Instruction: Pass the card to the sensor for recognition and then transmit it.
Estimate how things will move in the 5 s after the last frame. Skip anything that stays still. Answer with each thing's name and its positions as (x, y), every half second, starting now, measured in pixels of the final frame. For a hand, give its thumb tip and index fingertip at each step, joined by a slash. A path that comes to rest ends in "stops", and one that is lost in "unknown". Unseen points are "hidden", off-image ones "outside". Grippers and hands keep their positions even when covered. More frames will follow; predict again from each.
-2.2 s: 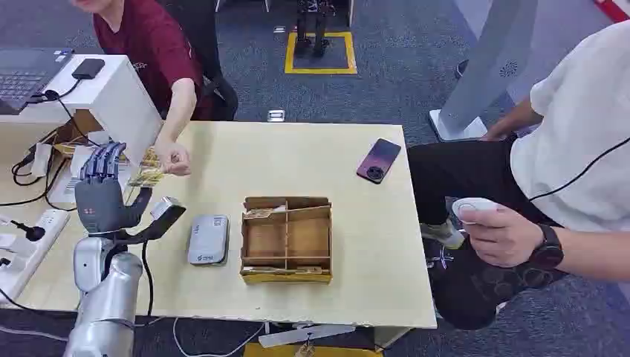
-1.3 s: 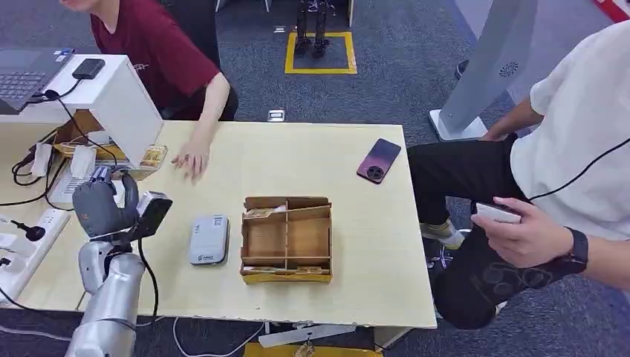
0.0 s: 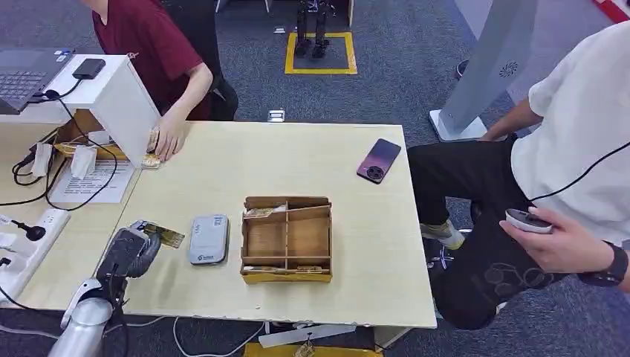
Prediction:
gold patterned card: (163, 235) (179, 225) (192, 220) (202, 227) (200, 230) (199, 229) (196, 222) (166, 180) (156, 157) (148, 144) (145, 145)
white handheld controller: (529, 221) (522, 200) (499, 208) (484, 222) (480, 235) (487, 228) (508, 195) (475, 176) (455, 170) (440, 168) (431, 175)
left robot hand: (155, 236)/(145, 226) (169, 224)/(159, 215) (184, 221)/(173, 210) (194, 227)/(185, 215) (192, 226)/(185, 214) (192, 227)/(185, 217) (192, 221)/(182, 212) (158, 183)/(143, 179) (148, 157)/(136, 150) (141, 142)/(131, 133) (138, 145)/(130, 136)
human hand on the left: (151, 144)/(156, 155) (150, 146)/(156, 156) (153, 140)/(154, 156) (152, 138)/(148, 155) (153, 137)/(148, 155) (155, 137)/(149, 154) (159, 136)/(155, 154) (159, 131)/(158, 147) (135, 110)/(154, 139) (128, 105)/(156, 135) (144, 123)/(165, 137)
human hand on the right: (530, 209)/(500, 224) (526, 192)/(492, 201) (499, 197)/(475, 212) (483, 211)/(463, 229) (478, 222)/(461, 241) (487, 217)/(466, 235) (514, 184)/(479, 195) (475, 165)/(449, 176) (463, 164)/(432, 170) (452, 165)/(419, 170) (444, 169)/(411, 177)

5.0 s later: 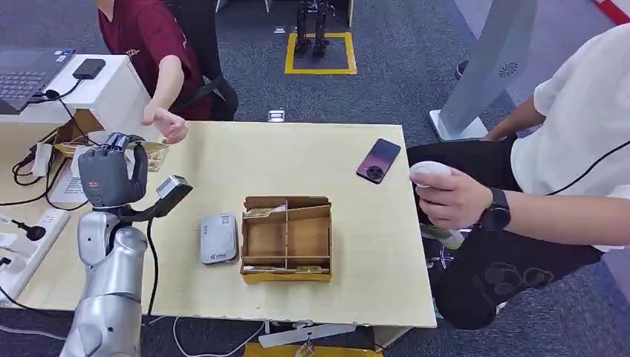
gold patterned card: (145, 145) (133, 136) (139, 138) (145, 140) (150, 156) (151, 161) hidden hidden hidden hidden hidden
white handheld controller: (431, 175) (425, 187) (502, 173) (578, 159) (583, 161) (549, 169) (533, 170) (521, 170) (512, 170) stops
left robot hand: (138, 145)/(130, 136) (124, 137)/(113, 128) (155, 182)/(135, 150) (186, 227)/(156, 173) (227, 280)/(213, 221) (254, 309)/(262, 268) (258, 308)/(274, 271) (259, 300)/(278, 263) (259, 292)/(277, 253) (256, 288)/(273, 251) (254, 280)/(265, 253)
human hand on the left: (144, 123)/(165, 137) (147, 134)/(141, 143) (151, 138)/(146, 147) (156, 142)/(152, 150) (149, 146)/(147, 154) (145, 153)/(143, 166) stops
human hand on the right: (444, 169)/(411, 177) (435, 177)/(405, 192) (506, 166)/(480, 171) (577, 156)/(556, 150) (583, 156)/(564, 149) (550, 162)/(530, 156) (535, 164)/(515, 159) (524, 165)/(504, 162) (516, 165)/(495, 166) stops

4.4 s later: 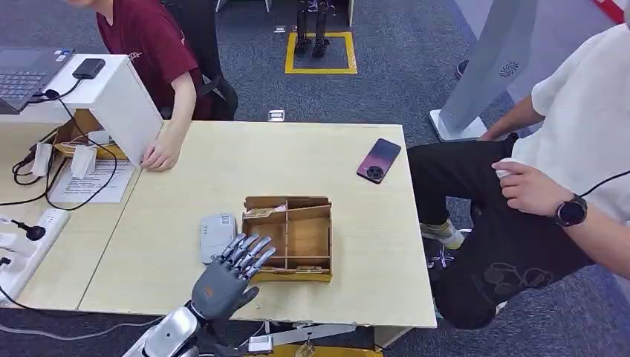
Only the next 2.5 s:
tan card: (262, 268) (259, 267) (257, 266) (254, 265) (249, 239) (227, 181)
white handheld controller: (509, 170) (512, 168) (516, 166) (528, 153) (528, 123) (481, 127)
left robot hand: (257, 290)/(275, 251) (254, 282)/(267, 253) (252, 274)/(259, 255) (250, 267)/(253, 257) (244, 241)/(248, 232) (222, 183)/(227, 172)
human hand on the left: (144, 158)/(143, 167) (143, 158)/(142, 167) (143, 158)/(142, 167) (143, 158)/(142, 167) (145, 158)/(144, 167) (155, 152)/(152, 164)
human hand on the right: (513, 165)/(492, 166) (516, 163)/(496, 163) (519, 160)/(499, 161) (532, 147)/(512, 147) (536, 117)/(511, 121) (496, 120)/(463, 128)

